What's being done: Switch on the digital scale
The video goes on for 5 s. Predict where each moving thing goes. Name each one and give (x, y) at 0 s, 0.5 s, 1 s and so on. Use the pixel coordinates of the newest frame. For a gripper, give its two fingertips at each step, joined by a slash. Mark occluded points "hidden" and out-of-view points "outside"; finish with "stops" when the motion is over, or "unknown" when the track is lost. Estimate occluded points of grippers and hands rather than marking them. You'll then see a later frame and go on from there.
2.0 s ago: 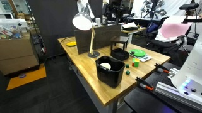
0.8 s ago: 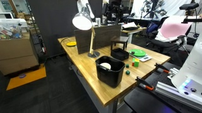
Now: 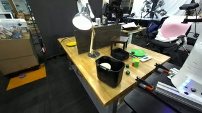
gripper: (116, 25)/(106, 24) (126, 28)/(116, 29) (127, 29)/(118, 30) (133, 32)/(123, 33) (148, 39)/(136, 40) (149, 38)/(137, 39) (153, 37)/(141, 38) (166, 35)/(154, 37) (166, 35)/(153, 37) (164, 34)/(153, 37) (161, 36)/(154, 39)

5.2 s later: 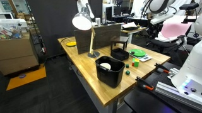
gripper: (157, 37)/(152, 39) (144, 42)/(144, 42) (148, 45)/(148, 45) (151, 48)/(151, 48) (151, 49)/(151, 49) (152, 49)/(152, 49) (154, 50)/(153, 50) (153, 50)/(153, 50) (150, 53)/(150, 53) (151, 56)/(151, 56) (151, 56)/(151, 56)

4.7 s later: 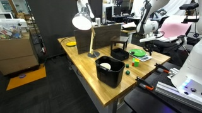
gripper: (151, 56)/(151, 56) (150, 56)/(150, 56) (150, 56)/(150, 56) (149, 56)/(149, 56) (149, 57)/(149, 57) (149, 57)/(149, 57) (149, 57)/(149, 57) (151, 57)/(150, 57) (156, 53)/(150, 53) (158, 47)/(148, 49) (158, 44)/(147, 47)

